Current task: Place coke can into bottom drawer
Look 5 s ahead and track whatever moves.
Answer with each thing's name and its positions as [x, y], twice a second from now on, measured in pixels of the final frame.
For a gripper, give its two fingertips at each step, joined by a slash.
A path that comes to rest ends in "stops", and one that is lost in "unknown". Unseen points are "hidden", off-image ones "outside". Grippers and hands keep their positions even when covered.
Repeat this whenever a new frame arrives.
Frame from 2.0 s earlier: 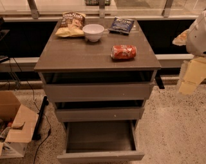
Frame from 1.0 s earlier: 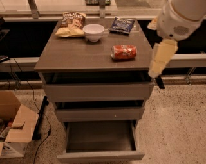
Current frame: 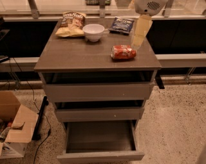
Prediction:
red coke can: [124, 52] [124, 52] [124, 52] [124, 52] [123, 52] [124, 52] [125, 52] [116, 63] [99, 82] [89, 111] [87, 124]
robot gripper: [135, 48]/[132, 44] [128, 53]/[126, 47] [122, 58]/[121, 49] [122, 61]/[122, 51] [123, 60]/[123, 52] [123, 61]/[123, 52] [125, 62]/[124, 53] [115, 74]/[115, 64] [97, 93]/[98, 81] [86, 122]/[89, 110] [84, 134]/[86, 123]

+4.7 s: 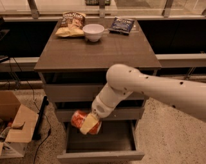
red coke can: [86, 122] [87, 125] [91, 127] [97, 128] [105, 131] [112, 134] [114, 135] [113, 139] [113, 141] [112, 141] [111, 140]
robot gripper: [83, 133]/[86, 122] [84, 135]/[87, 124] [88, 136]/[90, 126] [95, 136]/[96, 127] [102, 138]/[104, 130] [110, 140]/[111, 132] [111, 141]/[113, 134] [110, 145]/[113, 137] [109, 146]/[112, 139] [107, 144]/[110, 138] [106, 142]/[109, 137]

